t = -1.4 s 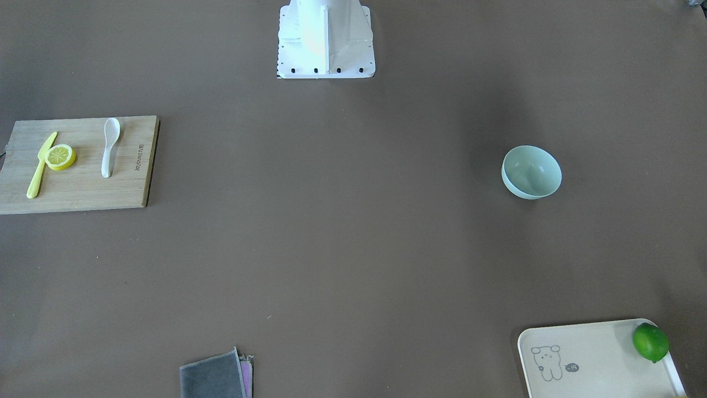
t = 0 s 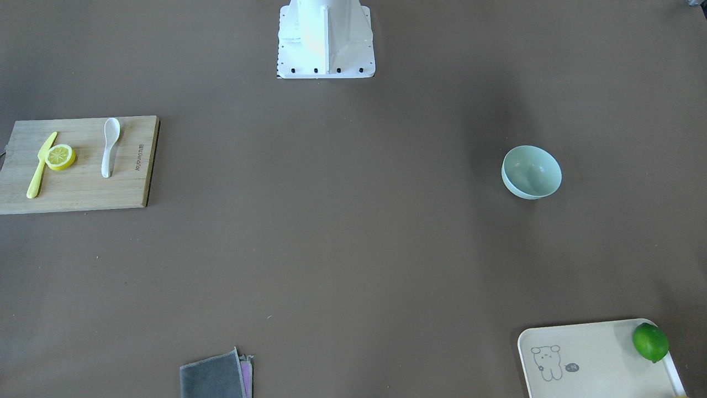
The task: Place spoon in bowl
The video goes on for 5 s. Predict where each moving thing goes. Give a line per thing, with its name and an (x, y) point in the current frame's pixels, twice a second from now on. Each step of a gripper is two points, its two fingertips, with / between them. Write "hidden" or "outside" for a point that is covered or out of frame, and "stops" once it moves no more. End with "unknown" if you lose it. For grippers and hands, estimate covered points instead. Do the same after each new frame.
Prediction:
robot's left gripper: outside outside outside outside outside outside outside/(667, 180) (630, 204)/(595, 197) (594, 202)/(561, 195) (574, 189)/(543, 181) (565, 181)/(543, 174)

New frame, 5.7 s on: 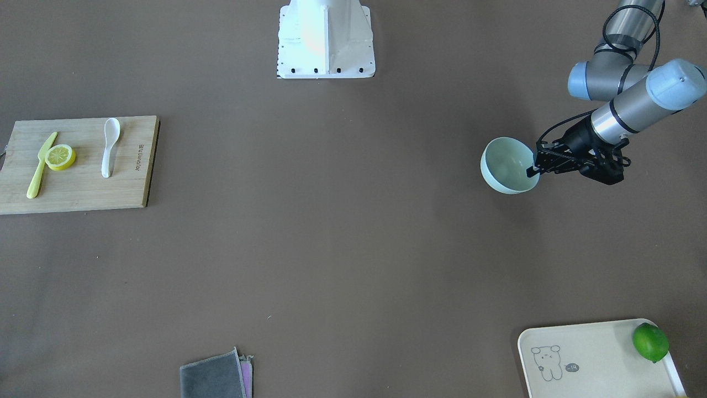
pale green bowl: (510, 166) (445, 173) (380, 180) (359, 182) (349, 182) (342, 182) stops
robot's left gripper: (530, 175)/(529, 174) (487, 190)/(485, 190) (408, 188)/(406, 187) (375, 183)/(374, 183) (374, 183)/(365, 182) (394, 180)/(359, 176) (423, 177)/(380, 170) (438, 182)/(394, 175) (442, 186)/(398, 180) stops
robot's right gripper: outside outside (12, 164)/outside (29, 160)/outside (48, 154)/(0, 165) (74, 156)/(26, 166) (102, 157)/(56, 162) (112, 153)/(69, 158) (120, 161)/(79, 166) (126, 161)/(86, 166) (126, 154)/(88, 159)

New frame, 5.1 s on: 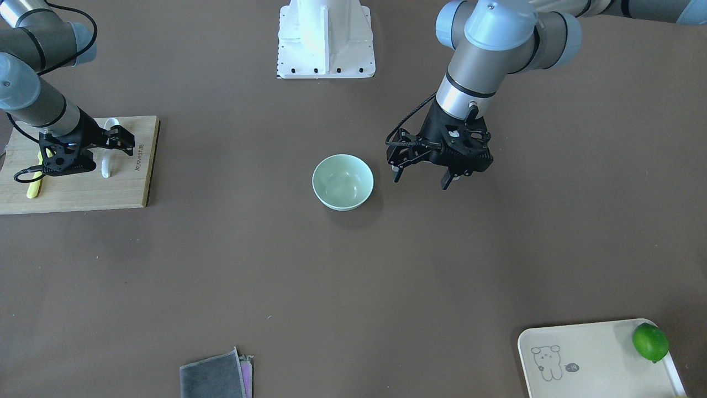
white spoon: (110, 145) (113, 145) (115, 146) (117, 146) (197, 172) (275, 197) (325, 197) (333, 196) (340, 196) (348, 196) (348, 196)
robot's left gripper: (442, 187)/(398, 180) (441, 186)/(398, 179) (442, 187)/(398, 179) (486, 201)/(440, 190) (590, 204)/(542, 194) (654, 202)/(606, 196) (664, 209)/(617, 206) (667, 212)/(620, 209) (666, 214)/(619, 211) (663, 210)/(616, 207) (670, 199)/(622, 196)
robot's right gripper: (125, 154)/(89, 158) (109, 155)/(99, 156) (109, 152)/(102, 153) (121, 156)/(114, 158) (197, 184)/(189, 186) (285, 205)/(277, 207) (332, 206)/(325, 209) (344, 197)/(337, 199) (355, 191)/(340, 196) (313, 207)/(270, 220) (136, 227)/(84, 243)

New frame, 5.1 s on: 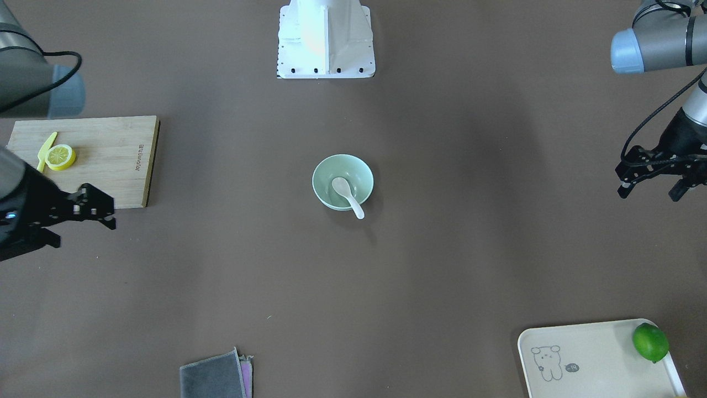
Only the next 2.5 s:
robot's left gripper: (671, 198)/(623, 195) (672, 195)/(624, 192) outside/(674, 180) outside outside outside
robot's right gripper: (114, 227)/(62, 244) outside outside outside outside outside

